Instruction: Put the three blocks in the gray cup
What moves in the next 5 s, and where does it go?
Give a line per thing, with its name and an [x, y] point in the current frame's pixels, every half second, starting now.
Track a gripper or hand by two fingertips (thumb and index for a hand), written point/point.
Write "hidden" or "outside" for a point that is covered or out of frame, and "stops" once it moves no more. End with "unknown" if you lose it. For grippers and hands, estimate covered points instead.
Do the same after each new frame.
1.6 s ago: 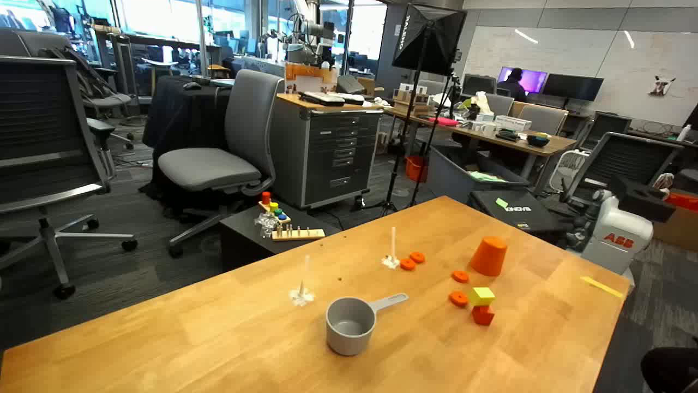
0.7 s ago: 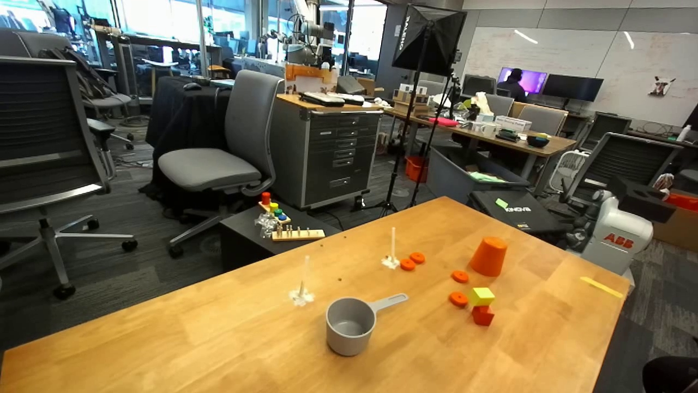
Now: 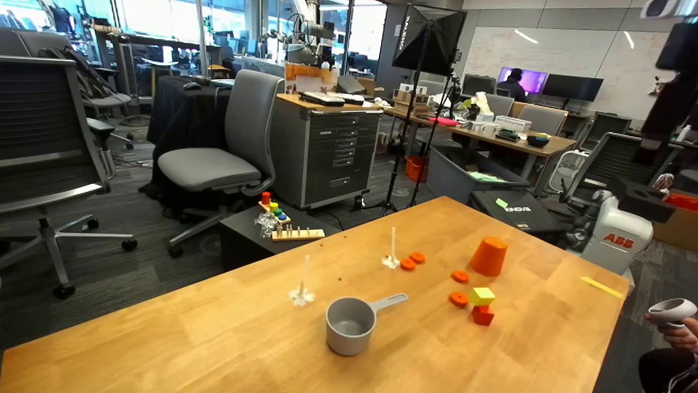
white VR controller: [673, 317] [678, 309] [683, 301] [687, 294] [686, 306] [690, 314] [694, 321] [692, 306] [693, 279] [696, 269] hidden
human hand: [659, 329]/[646, 317] [665, 320]/[652, 308] [671, 311]/[658, 299] [676, 303]/[664, 292] [675, 316]/[665, 300] [684, 323]/[673, 310] [687, 327]/[676, 318] outside outside outside outside
gripper: [655, 148]/[643, 162] [599, 187]/[585, 207] [586, 203]/[583, 225] [560, 235]/[570, 262] [528, 242]/[537, 270] [495, 259]/[497, 287] [499, 270]/[502, 298] [510, 280]/[523, 310] [511, 249]/[539, 272] [510, 237]/[538, 259] [456, 245]/[475, 273]

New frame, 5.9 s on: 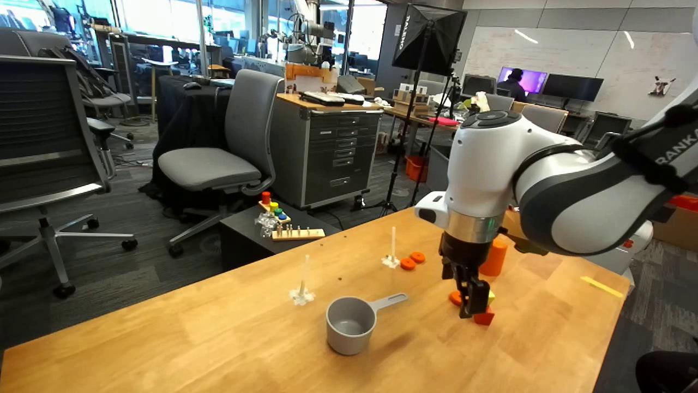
yellow block: [482, 297] [482, 297] [482, 297] [482, 297] [482, 297] [479, 297] [480, 299] [464, 287] [441, 271] [412, 249] [383, 256]
red block: [482, 314] [482, 314] [482, 314] [482, 314] [482, 314] [481, 314] [480, 314] [463, 301] [439, 284] [411, 264] [383, 272]
human hand: outside outside outside outside outside outside outside outside outside [697, 231]/[689, 225] [689, 246]/[679, 235]
gripper: [446, 280]/[463, 316] [467, 272]/[488, 308] [476, 282]/[498, 319] [486, 281]/[506, 315] [479, 284]/[500, 318] [471, 294]/[491, 327] [476, 305]/[485, 322] [474, 306]/[482, 319] [438, 279]/[445, 294] [407, 257]/[413, 272] [380, 260]/[387, 276]

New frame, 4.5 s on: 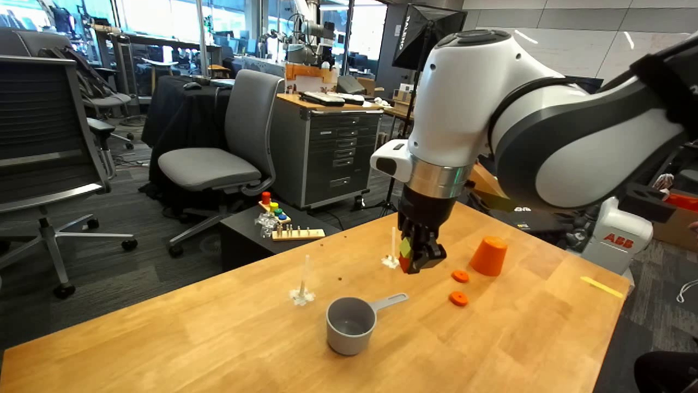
yellow block: [410, 248] [381, 257] [360, 275] [346, 286] [340, 315] stops
red block: [409, 263] [381, 272] [362, 290] [349, 300] [350, 327] stops
human hand: [697, 231]/[689, 225] [689, 247]/[678, 236] [685, 254]/[672, 242] [691, 244]/[680, 232] [695, 240]/[685, 229] outside outside outside outside outside outside
gripper: [405, 256]/[412, 271] [378, 262]/[385, 277] [359, 280]/[365, 296] [345, 282]/[352, 302] [336, 262]/[348, 303] [359, 247]/[369, 284] [408, 223]/[416, 254] [445, 216]/[451, 243] [466, 210]/[468, 233] [485, 218]/[487, 237] [509, 233]/[509, 250]

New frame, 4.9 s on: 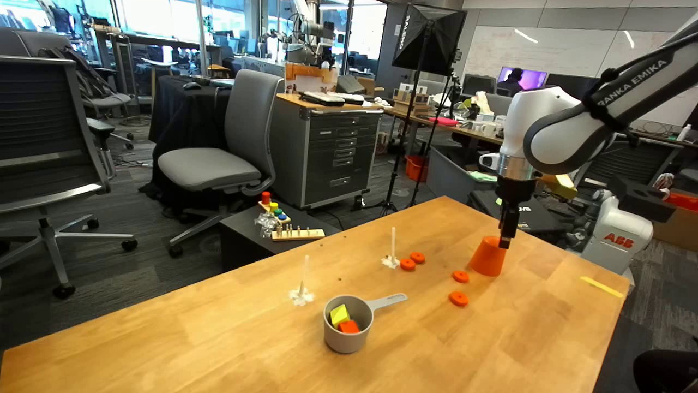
gripper: [503, 230]/[503, 248] [512, 236]/[512, 253] [492, 232]/[493, 251] [491, 233]/[492, 252] [499, 231]/[499, 250] [496, 237]/[496, 248] [495, 235]/[496, 254] [495, 236]/[495, 255] [489, 235]/[490, 254] [492, 231]/[493, 250] [499, 229]/[499, 247]

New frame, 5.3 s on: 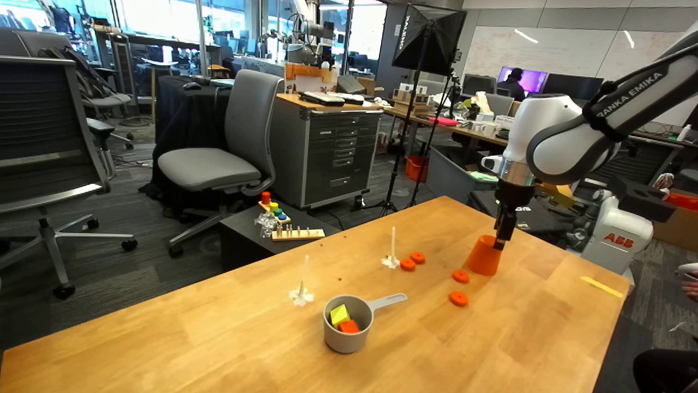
orange cup: [484, 255] [484, 255] [484, 255] [484, 255] [484, 256] [484, 258] [481, 233] [486, 214] [487, 220] [474, 250] [464, 285]
white VR controller: [688, 272] [685, 276] [688, 277] [691, 274] [692, 263] [693, 252] [695, 229] [693, 235] hidden hidden hidden
human hand: [691, 279]/[682, 284] [687, 282]/[676, 287] [691, 285]/[682, 290] outside outside [697, 261]/[691, 266] outside [695, 245]/[687, 250] outside outside outside
gripper: [498, 230]/[498, 249] [485, 239]/[486, 258] [478, 244]/[479, 263] [481, 247]/[482, 266] [483, 251]/[483, 266] [483, 250]/[484, 265] [478, 225]/[478, 241] [483, 206]/[483, 221] [485, 209]/[485, 224] [469, 238]/[474, 259] [455, 272]/[464, 298]

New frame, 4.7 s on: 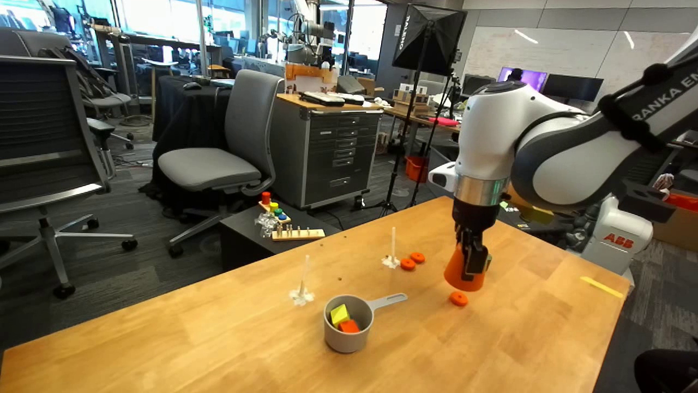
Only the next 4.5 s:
orange cup: [467, 267] [462, 298] [454, 305] [452, 300] stops
white VR controller: hidden hidden hidden hidden hidden [689, 250] [674, 263] [682, 272] [688, 278] [688, 283]
human hand: outside outside outside outside outside [691, 259]/[682, 264] [674, 265]/[662, 273] [684, 277]/[675, 288] [691, 285]/[681, 295] [691, 291]/[681, 299]
gripper: [460, 255]/[466, 278] [453, 283]/[464, 311] [450, 281]/[464, 316] [452, 256]/[463, 289] [473, 216]/[480, 244] [495, 208]/[498, 233] [489, 215]/[489, 238] [480, 228]/[478, 249] [492, 245]/[488, 264] [489, 254]/[487, 266]

